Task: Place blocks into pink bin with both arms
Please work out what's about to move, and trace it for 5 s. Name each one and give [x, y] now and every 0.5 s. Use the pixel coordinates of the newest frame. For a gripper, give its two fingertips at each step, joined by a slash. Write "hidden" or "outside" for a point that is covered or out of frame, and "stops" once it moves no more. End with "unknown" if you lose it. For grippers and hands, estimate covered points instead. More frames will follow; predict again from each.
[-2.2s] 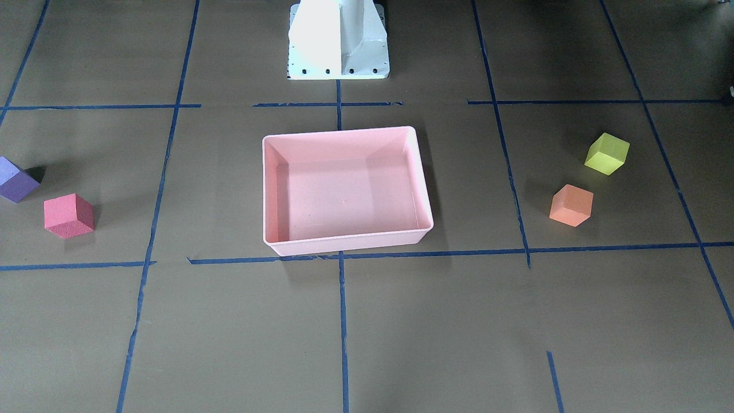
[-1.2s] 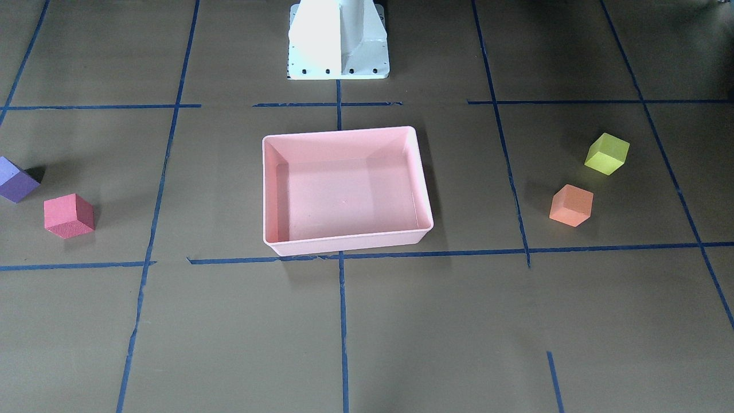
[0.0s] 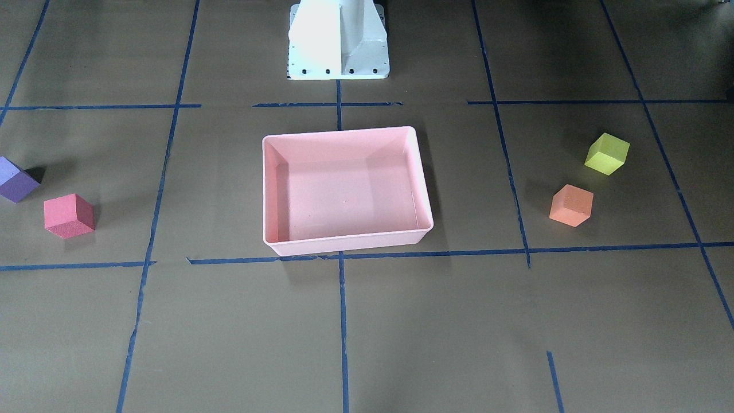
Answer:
purple block: [15, 180] [15, 180] [15, 180] [17, 180] [18, 179] [22, 171] [61, 159] [165, 148] [268, 137] [306, 145] [311, 162]
robot's left gripper: outside/[724, 98] outside/[724, 98] outside/[725, 99] outside/[725, 99] outside/[725, 99] outside/[725, 99] outside/[725, 99] outside/[726, 100] outside/[725, 99] outside/[722, 101] [728, 126]/[685, 115]
robot's right gripper: outside [7, 147]/outside [15, 166]/outside [20, 166]/outside [27, 161]/outside [34, 165]/[11, 183] [52, 136]/[27, 153] [148, 115]/[124, 127] [293, 122]/[269, 129] [336, 143]/[312, 145] [345, 140]/[305, 144]

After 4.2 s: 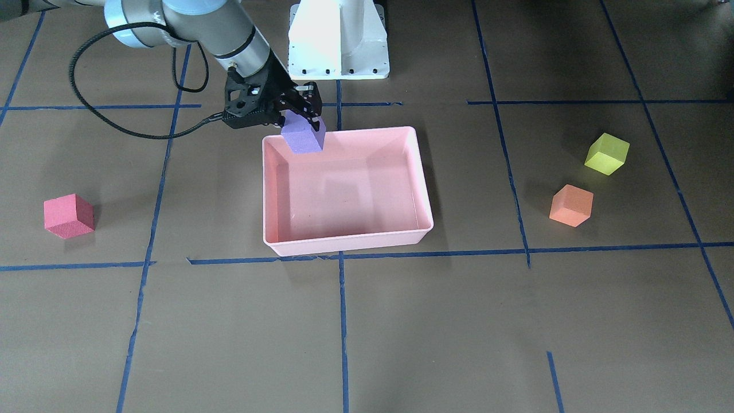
purple block: [303, 133] [308, 150] [312, 167] [315, 179] stops
yellow block: [607, 154] [607, 154] [607, 154] [607, 154] [607, 154] [607, 154] [598, 155] [570, 159] [506, 159] [440, 164] [400, 172]
robot's left gripper: outside/[725, 99] outside/[713, 105] [714, 136]/[672, 121] [663, 151]/[626, 132] [635, 150]/[601, 132] [627, 154]/[594, 137] [615, 163]/[586, 147] [584, 165]/[563, 153] [513, 170]/[489, 159] [430, 168]/[404, 159] [407, 176]/[372, 165]
robot's right gripper: [317, 129]/[293, 133] [340, 145]/[313, 148] [339, 137]/[299, 141] [287, 127]/[247, 131] [272, 129]/[232, 132] [270, 129]/[231, 132] [268, 128]/[229, 132] [255, 130]/[215, 134] [208, 147]/[167, 153] [149, 171]/[104, 179] [100, 185]/[54, 194]

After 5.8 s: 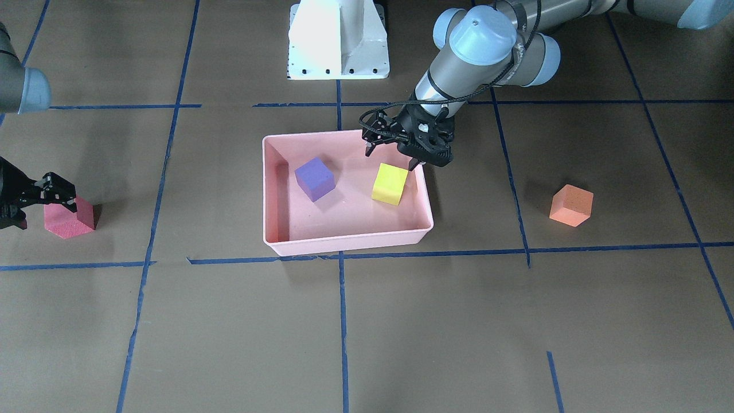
pink-red block: [69, 216] [69, 216] [74, 215] [106, 202] [152, 184] [206, 172] [279, 171] [300, 197] [296, 225] stops
robot's left gripper: [404, 172]/[364, 159] [404, 171]/[364, 158] [404, 171]/[364, 158] [404, 170]/[364, 158] [402, 157]/[362, 141] [449, 155]/[408, 137] [500, 167]/[458, 149] [544, 172]/[502, 154] [583, 190]/[542, 170] [609, 208]/[567, 191] [606, 211]/[564, 202]
robot's right gripper: [76, 209]/[30, 224] [89, 216]/[45, 229] [104, 211]/[61, 224] [103, 210]/[70, 221] [125, 194]/[97, 205] [243, 159]/[214, 168] [315, 159]/[287, 165] [322, 187]/[292, 192] [312, 186]/[268, 193] [263, 168]/[219, 175] [254, 166]/[210, 172]

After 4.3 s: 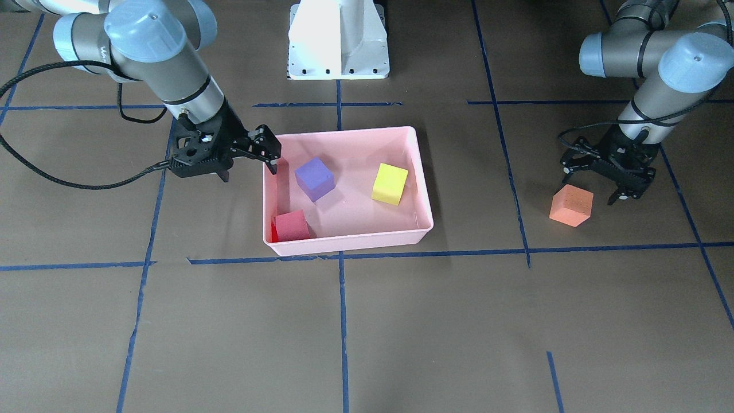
orange block: [571, 205] [571, 205] [571, 205] [561, 200] [552, 195] [461, 177] [370, 159] [372, 185] [373, 211] [374, 219] [374, 219]
robot's left gripper: [604, 203]/[562, 184] [608, 211]/[566, 200] [594, 215]/[554, 205] [581, 220]/[545, 208] [555, 211]/[532, 203] [457, 189]/[433, 181] [376, 174]/[349, 166] [383, 170]/[343, 158] [466, 166]/[428, 150] [599, 162]/[561, 144] [733, 142]/[689, 127]
robot's right gripper: [276, 173]/[232, 180] [254, 166]/[211, 173] [253, 166]/[210, 172] [253, 165]/[210, 172] [248, 162]/[205, 168] [239, 159]/[197, 165] [236, 159]/[193, 165] [231, 161]/[188, 166] [183, 156]/[139, 163] [81, 151]/[33, 161] outside

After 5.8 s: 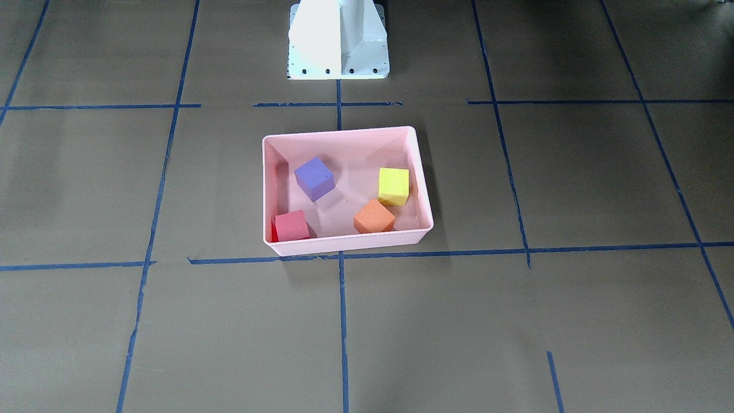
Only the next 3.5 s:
robot's left gripper: outside outside/[732, 83] outside/[733, 73] outside outside outside stops

